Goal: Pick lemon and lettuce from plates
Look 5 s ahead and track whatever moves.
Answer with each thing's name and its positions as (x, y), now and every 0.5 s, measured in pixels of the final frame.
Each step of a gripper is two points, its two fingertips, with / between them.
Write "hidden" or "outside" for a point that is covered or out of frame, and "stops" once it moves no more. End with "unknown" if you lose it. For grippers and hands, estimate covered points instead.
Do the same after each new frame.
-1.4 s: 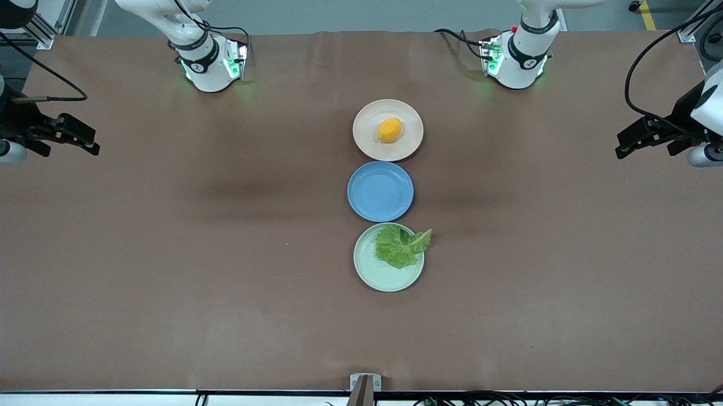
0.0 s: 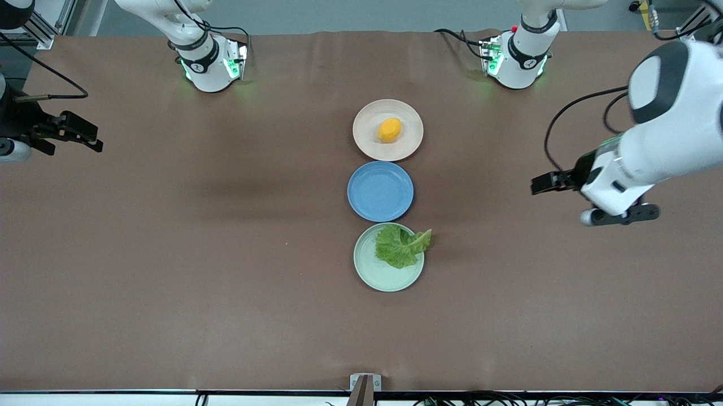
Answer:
green lettuce leaf: (401, 246) (401, 246) (401, 246) (401, 246) (400, 247) (399, 248) (397, 250) (397, 251) (397, 253) (418, 255) (487, 245)
robot's left gripper: (535, 190)/(572, 187) (476, 224)/(509, 214) (426, 249)/(452, 230) (388, 258)/(411, 241) (383, 253)/(406, 236) (383, 247)/(403, 232) (385, 243)/(400, 232) (388, 239)/(394, 235) (389, 240)/(390, 239) (399, 243)/(400, 242) (476, 230)/(477, 229)
robot's right gripper: (56, 151)/(100, 148) (56, 150)/(100, 147) (54, 148)/(98, 146) (62, 163)/(105, 160) (112, 170)/(152, 172) (242, 130)/(276, 144) (324, 101)/(354, 116) (363, 102)/(389, 117) (375, 112)/(397, 127) (379, 120)/(401, 135) (377, 125)/(398, 139)

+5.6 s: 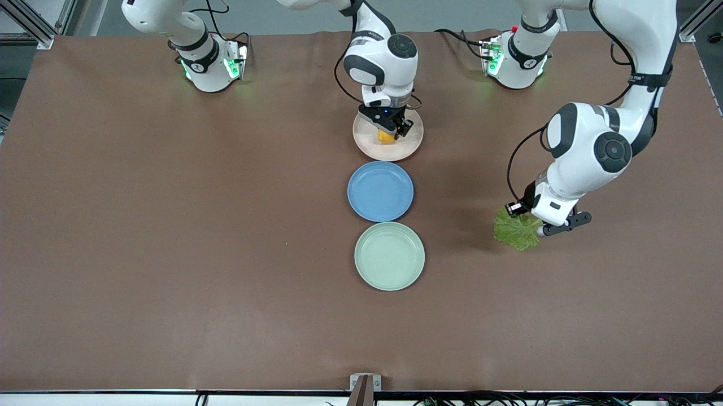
yellow lemon: (387, 133) (371, 151) (306, 185) (237, 213) (206, 224) (196, 227) (202, 225) (204, 223) stops
green lettuce leaf: (519, 229) (517, 219) stops
robot's left gripper: (512, 215)/(513, 215) (516, 204)/(518, 204) (515, 203)/(519, 203) (511, 198)/(534, 198) (532, 178)/(564, 178) (561, 169)/(597, 166) (597, 170)/(638, 164) (606, 185)/(650, 178) (607, 186)/(650, 179) (608, 183)/(651, 177) (613, 164)/(658, 157)
robot's right gripper: (381, 128)/(396, 137) (364, 146)/(383, 154) (296, 182)/(318, 184) (223, 214)/(244, 213) (196, 221)/(217, 219) (185, 225)/(205, 223) (192, 223)/(212, 221) (195, 221)/(216, 219) (176, 218)/(207, 214) (127, 207)/(163, 205) (67, 198)/(109, 195)

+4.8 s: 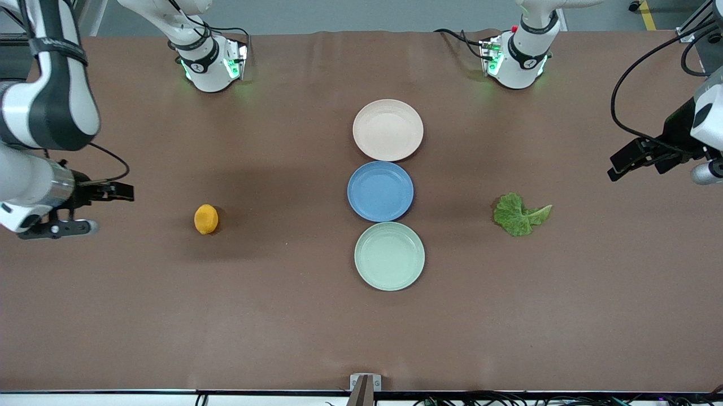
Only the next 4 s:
robot's left gripper: (612, 177)/(656, 170) (613, 161)/(657, 154) stops
robot's right gripper: (92, 201)/(132, 197) (49, 192)/(94, 190) (66, 191)/(107, 188) (54, 177)/(98, 173) (58, 162)/(103, 158) (54, 151)/(100, 146) (54, 150)/(100, 146) (56, 151)/(101, 146) (61, 151)/(105, 146)

